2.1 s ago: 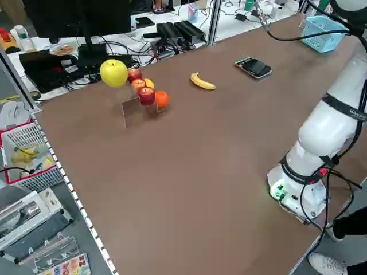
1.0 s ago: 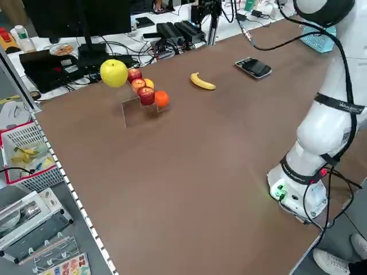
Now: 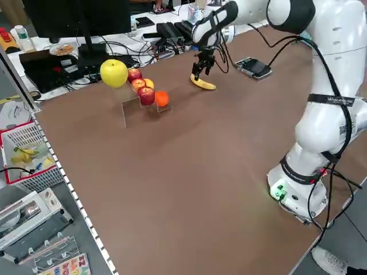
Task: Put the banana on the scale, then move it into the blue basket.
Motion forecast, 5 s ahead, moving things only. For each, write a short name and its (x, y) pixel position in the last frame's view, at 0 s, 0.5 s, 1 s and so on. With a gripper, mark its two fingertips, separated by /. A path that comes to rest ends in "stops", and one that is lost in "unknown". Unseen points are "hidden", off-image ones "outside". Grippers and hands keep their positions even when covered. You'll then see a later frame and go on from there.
yellow banana: (202, 82) (202, 82) (202, 82) (201, 81) (223, 68) (244, 55) (255, 54) (259, 60) (260, 64) stops
black robot gripper: (196, 80)/(207, 74) (193, 82)/(204, 77) (195, 89)/(203, 81) (196, 84)/(201, 78) (219, 71)/(222, 65) (241, 58)/(244, 53) (253, 58)/(255, 53) (257, 64)/(259, 58) (259, 67)/(261, 61) (250, 55)/(253, 49) (234, 34)/(237, 27)

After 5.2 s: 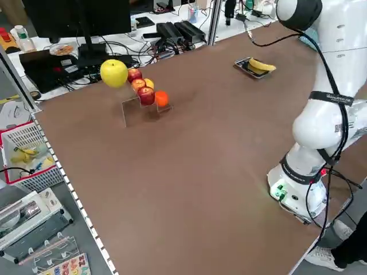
black robot gripper: (228, 25)/(231, 18) (238, 39)/(241, 33) (248, 52)/(251, 47) (256, 64)/(259, 60) (255, 69)/(259, 63) outside outside outside outside outside outside

